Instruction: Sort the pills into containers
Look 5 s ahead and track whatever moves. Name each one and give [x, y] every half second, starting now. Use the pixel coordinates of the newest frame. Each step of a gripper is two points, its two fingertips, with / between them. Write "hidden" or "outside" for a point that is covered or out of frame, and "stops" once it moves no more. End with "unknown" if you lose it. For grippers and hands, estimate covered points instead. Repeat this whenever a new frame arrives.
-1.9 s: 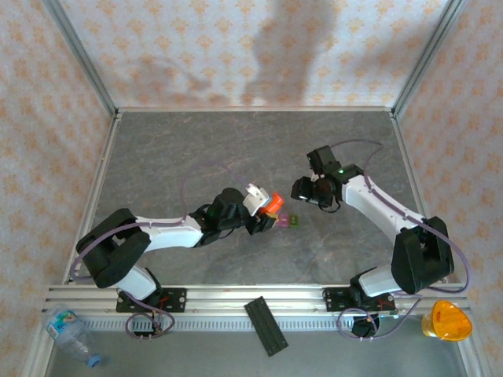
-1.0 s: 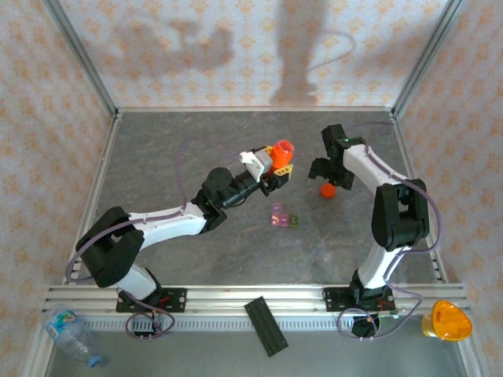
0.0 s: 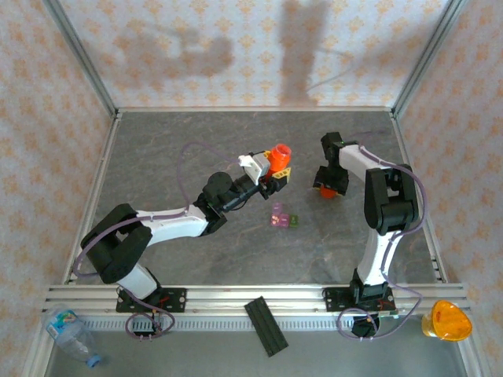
orange pill bottle: [277, 159] [279, 161] [275, 164] [274, 162] [273, 159] [272, 159] [272, 159] [272, 159] [271, 157] [270, 155] [270, 152]
orange bottle cap: [328, 190] [327, 190] [321, 174] [307, 164] [293, 154] [284, 150] [281, 152] [280, 151] [279, 148] [278, 145] [276, 142]
robot's left gripper: [278, 155]/[289, 167] [279, 157]/[290, 169] [275, 161]/[286, 172] [269, 150]/[278, 160] [271, 155]/[279, 165] [272, 155]/[280, 167] [273, 157]/[280, 169] [273, 156]/[279, 169] [272, 154]/[279, 167] [272, 150]/[280, 162] [272, 150]/[279, 160]
robot's right gripper: [321, 188]/[336, 193] [322, 190]/[334, 194] [318, 173]/[328, 177] [298, 137]/[308, 141] [281, 142]/[291, 145] [278, 150]/[288, 152] [276, 153]/[286, 155] [274, 153]/[282, 155] [270, 151]/[282, 155] [270, 139]/[289, 146] [285, 121]/[301, 129]

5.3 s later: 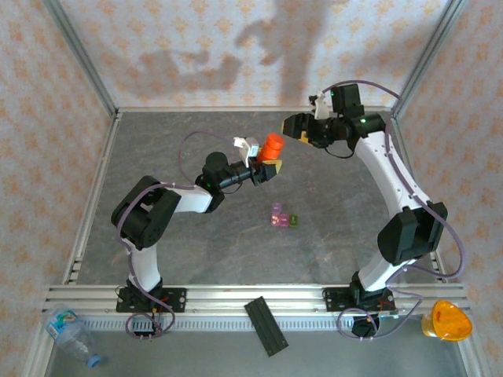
robot's left gripper: [274, 152]/[280, 161] [277, 149]/[283, 157] [277, 149]/[283, 158] [277, 149]/[283, 158] [278, 149]/[283, 157] [278, 150]/[284, 159] [278, 152]/[284, 161] [271, 147]/[280, 155] [268, 144]/[279, 153] [268, 142]/[279, 151] [276, 139]/[282, 148]
robot's right gripper: [282, 131]/[297, 137] [273, 132]/[286, 136] [272, 132]/[285, 136] [270, 131]/[284, 134] [271, 135]/[281, 137] [273, 137]/[281, 138] [273, 139]/[281, 141] [267, 135]/[276, 139] [266, 133]/[275, 138] [260, 127]/[277, 135] [279, 113]/[298, 122]

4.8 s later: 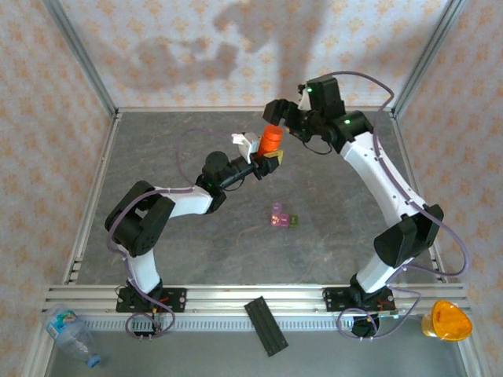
robot's left gripper: [272, 141]/[281, 150] [283, 140]/[287, 150] [285, 144]/[287, 153] [285, 144]/[288, 153] [276, 146]/[283, 154] [267, 139]/[278, 147] [273, 135]/[280, 144] [284, 139]/[286, 148] [284, 141]/[286, 149] [278, 142]/[283, 150] [266, 136]/[277, 144]
robot's right gripper: [266, 116]/[286, 127] [273, 122]/[289, 124] [273, 126]/[286, 127] [277, 127]/[285, 128] [272, 131]/[280, 133] [266, 125]/[275, 130] [287, 108]/[305, 116] [273, 127]/[287, 127] [276, 128]/[283, 128] [271, 132]/[280, 133] [264, 127]/[273, 129]

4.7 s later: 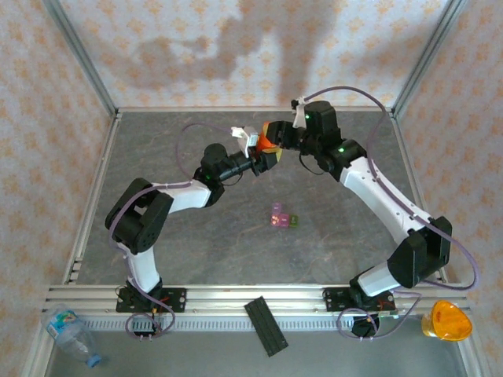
orange bottle cap: [270, 130] [268, 125] [268, 122] [273, 122] [273, 122] [271, 123] [268, 125] [274, 122] [278, 125] stops
robot's left gripper: [273, 140]/[281, 148] [267, 135]/[277, 143] [273, 126]/[279, 136] [281, 135]/[284, 144] [282, 136]/[284, 144] [276, 138]/[281, 146] [267, 136]/[278, 144] [277, 135]/[284, 144] [284, 138]/[288, 148] stops
robot's right gripper: [267, 131]/[276, 132] [262, 125]/[277, 129] [277, 113]/[295, 115] [269, 126]/[282, 125] [273, 126]/[280, 125] [273, 131]/[279, 131] [266, 139]/[275, 140] [282, 117]/[299, 119] [273, 120]/[288, 120] [272, 124]/[285, 123] [274, 124]/[283, 124]

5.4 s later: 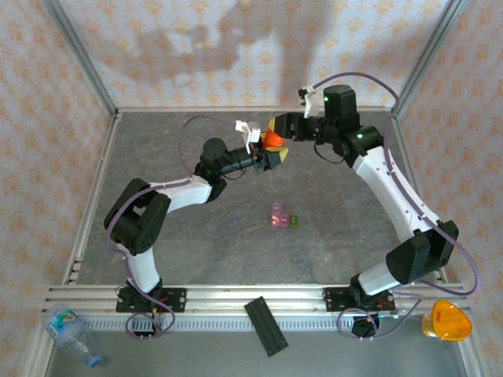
orange pill bottle: [273, 139] [270, 143] [269, 141] [267, 133] [270, 135] [272, 136] [270, 138] [265, 144] [270, 144] [267, 130] [268, 133]
orange bottle cap: [277, 128] [273, 132] [271, 129] [270, 121] [273, 123] [275, 124] [273, 126] [267, 132] [273, 133] [269, 117] [271, 120]
robot's left gripper: [282, 138]/[287, 148] [272, 138]/[283, 146] [272, 135]/[284, 143] [275, 131]/[281, 140] [282, 137]/[285, 147] [282, 138]/[285, 147] [278, 140]/[284, 149] [264, 138]/[277, 145] [270, 137]/[282, 146] [276, 130]/[281, 140] [281, 137]/[284, 147]
robot's right gripper: [272, 125]/[281, 125] [266, 124]/[276, 127] [261, 117]/[279, 122] [277, 107]/[295, 108] [268, 124]/[284, 122] [271, 125]/[281, 124] [269, 129]/[278, 129] [263, 127]/[272, 129] [262, 115]/[282, 121] [273, 113]/[291, 111] [268, 126]/[282, 125]

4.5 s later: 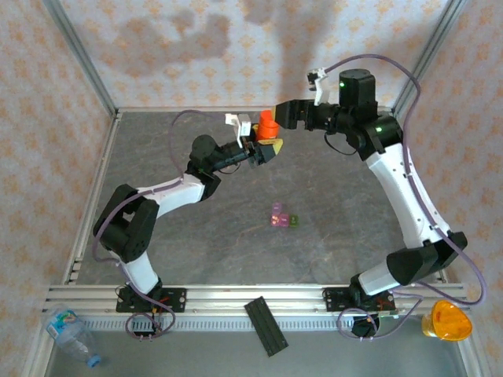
orange pill bottle: [267, 130] [268, 133] [270, 136] [266, 139] [263, 142] [265, 137] [268, 138] [269, 138] [268, 140] [263, 143] [261, 141]
orange bottle cap: [269, 117] [271, 120] [273, 123] [269, 127] [266, 130] [269, 126] [271, 126] [273, 127] [272, 128] [266, 132] [263, 129]
robot's left gripper: [276, 129]/[281, 140] [281, 137]/[284, 147] [281, 137]/[284, 146] [271, 140]/[279, 149] [262, 137]/[275, 144] [270, 137]/[279, 147] [278, 136]/[282, 147] [278, 138]/[283, 148] [278, 139]/[283, 148] [266, 141]/[277, 149] [261, 135]/[274, 141]
robot's right gripper: [273, 112]/[292, 110] [268, 126]/[282, 125] [271, 126]/[278, 125] [264, 131]/[273, 131] [259, 126]/[272, 129] [278, 113]/[296, 115] [266, 128]/[281, 126] [267, 128]/[281, 127] [270, 127]/[279, 126] [261, 130]/[272, 132] [256, 118]/[275, 124]

